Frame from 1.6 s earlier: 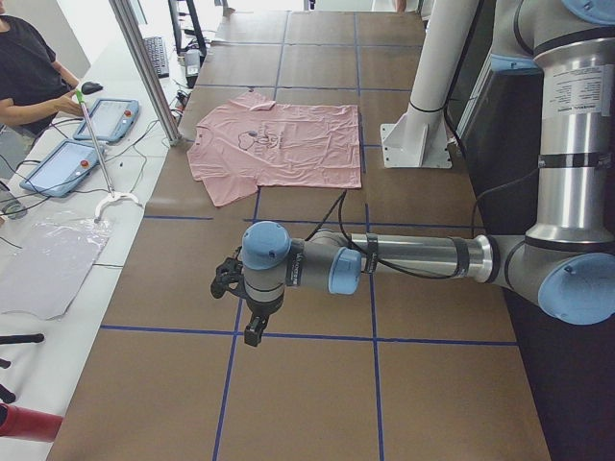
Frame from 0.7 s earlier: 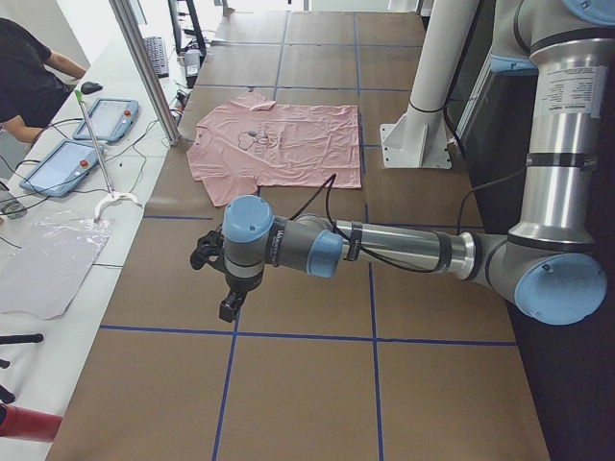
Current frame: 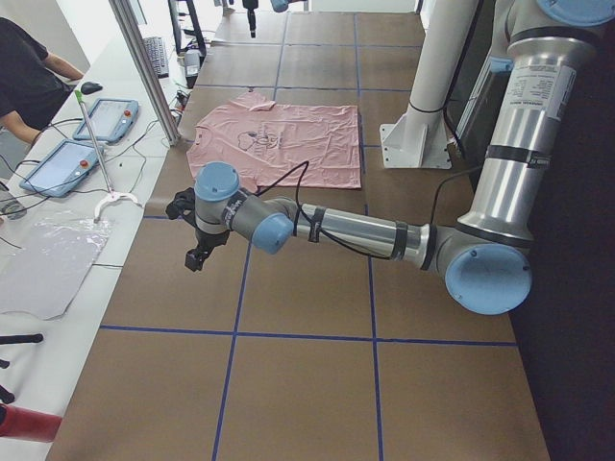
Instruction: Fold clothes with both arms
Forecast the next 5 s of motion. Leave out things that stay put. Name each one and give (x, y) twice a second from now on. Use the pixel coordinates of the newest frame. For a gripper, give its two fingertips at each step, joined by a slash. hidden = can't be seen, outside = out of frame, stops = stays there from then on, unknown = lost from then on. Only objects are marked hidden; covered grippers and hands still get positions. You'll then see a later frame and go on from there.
robot's left gripper: (199, 266)/(222, 243) (197, 250)/(217, 227) (200, 245)/(217, 222) (200, 243)/(217, 220) (200, 242)/(218, 218) (200, 242)/(217, 218) (199, 240)/(217, 217) (199, 240)/(217, 217) (199, 240)/(216, 216) (199, 235)/(214, 211) (214, 212)/(221, 191)
robot's right gripper: (254, 40)/(253, 33) (247, 83)/(248, 75) (248, 93)/(250, 84) (250, 94)/(252, 84) (251, 94)/(252, 85) (251, 92)/(251, 91) (246, 88)/(246, 88) (239, 100)/(239, 100) (232, 116)/(232, 116) (233, 119)/(233, 111) (251, 92)/(253, 82)

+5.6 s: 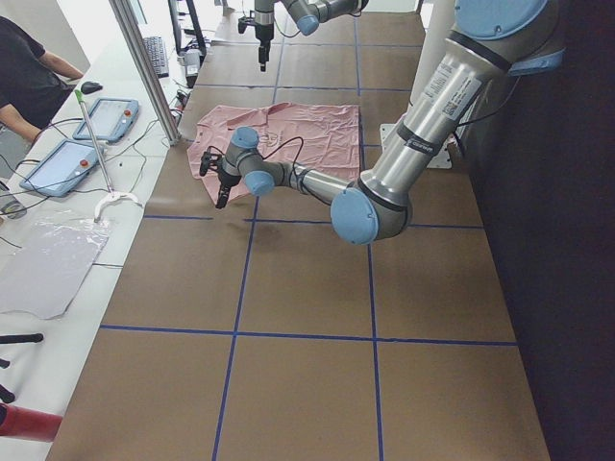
robot's left gripper: (219, 208)/(223, 189) (217, 210)/(221, 192) (217, 211)/(220, 196) (216, 210)/(219, 200) (215, 200)/(215, 199) (217, 172)/(217, 172) (230, 151)/(230, 150) (233, 152)/(232, 147) (238, 148)/(236, 131) (258, 148)/(258, 129) (277, 154)/(278, 134)
robot's right gripper: (264, 72)/(267, 63) (264, 71)/(266, 62) (263, 70)/(266, 61) (263, 69)/(266, 61) (263, 69)/(266, 61) (264, 70)/(267, 61) (264, 70)/(267, 61) (264, 71)/(267, 62) (266, 71)/(270, 62) (288, 73)/(290, 64) (322, 89)/(325, 80)

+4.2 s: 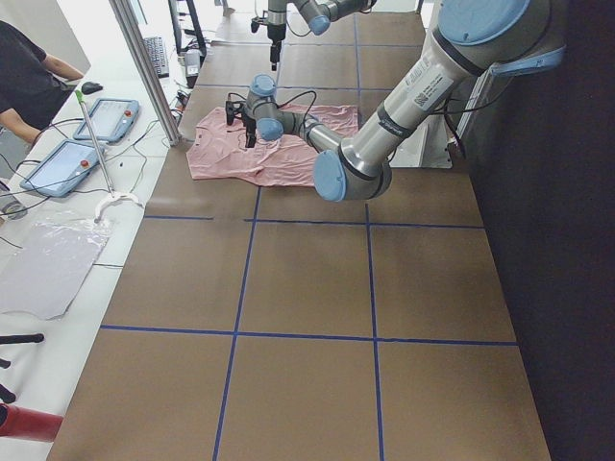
robot's left gripper: (248, 147)/(246, 128) (268, 151)/(269, 131) (280, 156)/(281, 136) (281, 156)/(282, 136) (282, 154)/(283, 134) (282, 153)/(284, 133) (282, 150)/(284, 130) (282, 149)/(284, 128) (290, 158)/(290, 137) (332, 172)/(327, 154) (346, 183)/(339, 166)
robot's right gripper: (274, 71)/(277, 63) (305, 78)/(308, 69) (333, 96)/(336, 87) (343, 106)/(345, 96) (348, 111)/(350, 101) (351, 113)/(352, 102) (351, 112)/(352, 105) (351, 109)/(352, 109) (351, 105)/(351, 105) (348, 101)/(348, 101) (348, 101)/(348, 101)

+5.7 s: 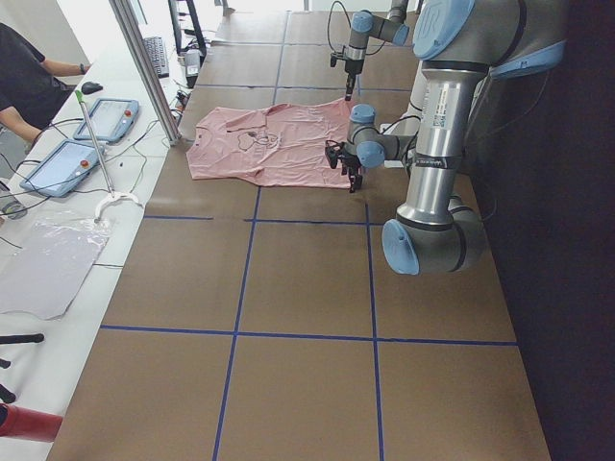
pink T-shirt: (275, 144) (275, 144) (275, 144) (275, 144) (276, 144) (284, 142) (292, 142) (299, 143) (306, 144) (297, 146) (288, 148)
robot's left gripper: (351, 192)/(344, 176) (356, 193)/(349, 177) (358, 194)/(352, 178) (358, 191)/(353, 181) (356, 184)/(355, 184) (364, 165)/(363, 165) (380, 142)/(380, 141) (388, 136)/(388, 135) (376, 144)/(376, 144) (342, 153)/(342, 152) (292, 162)/(292, 162)
robot's right gripper: (348, 101)/(348, 101) (347, 101)/(347, 100) (347, 100)/(347, 100) (346, 100)/(346, 100) (346, 99)/(346, 99) (351, 91)/(351, 91) (366, 73)/(366, 73) (383, 72)/(383, 72) (362, 78)/(362, 78) (318, 83)/(318, 83) (284, 89)/(285, 89)

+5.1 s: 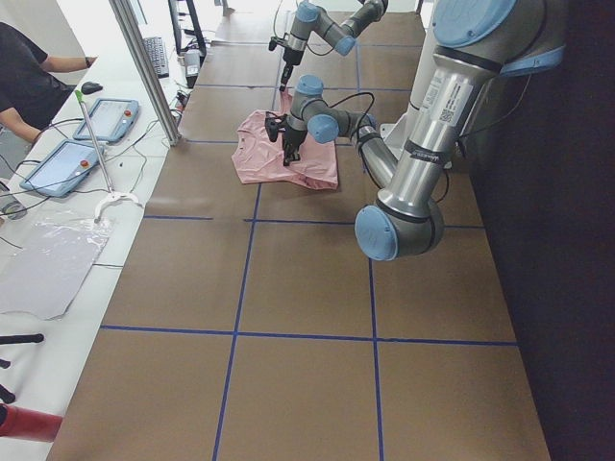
pink T-shirt: (287, 148) (283, 149) (279, 150) stops
robot's left gripper: (286, 165)/(286, 165) (255, 186)/(255, 185) (250, 186)/(250, 185) (250, 185)/(250, 185) (249, 181)/(249, 180) (249, 180)/(248, 177) (251, 185)/(247, 169) (252, 182)/(247, 163) (254, 177)/(248, 159) stops
robot's right gripper: (282, 91)/(282, 91) (268, 101)/(268, 101) (258, 101)/(258, 100) (251, 101)/(251, 101) (250, 102)/(251, 101) (253, 105)/(253, 104) (260, 102)/(263, 95) (289, 95)/(294, 90) (303, 109)/(308, 101) (305, 113)/(310, 104) (306, 113)/(309, 108)

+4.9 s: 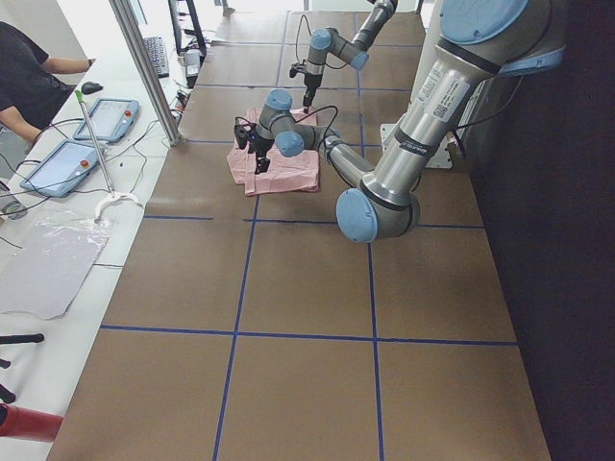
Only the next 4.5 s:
pink T-shirt: (275, 152) (283, 146) (292, 140) (308, 132) (327, 122) stops
robot's left gripper: (257, 174)/(251, 155) (257, 174)/(251, 155) (258, 171)/(252, 152) (260, 165)/(254, 146) (264, 159)/(259, 139) (285, 151)/(278, 131) (317, 155)/(305, 139) (336, 161)/(322, 147) (342, 164)/(328, 151) (342, 169)/(328, 156)
robot's right gripper: (306, 113)/(309, 107) (309, 108)/(309, 108) (328, 101)/(328, 101) (365, 94)/(365, 94) (381, 93)/(381, 90) (348, 84)/(350, 77) (326, 73)/(329, 68) (322, 73)/(325, 68) (318, 70)/(321, 66) (316, 69)/(319, 65)

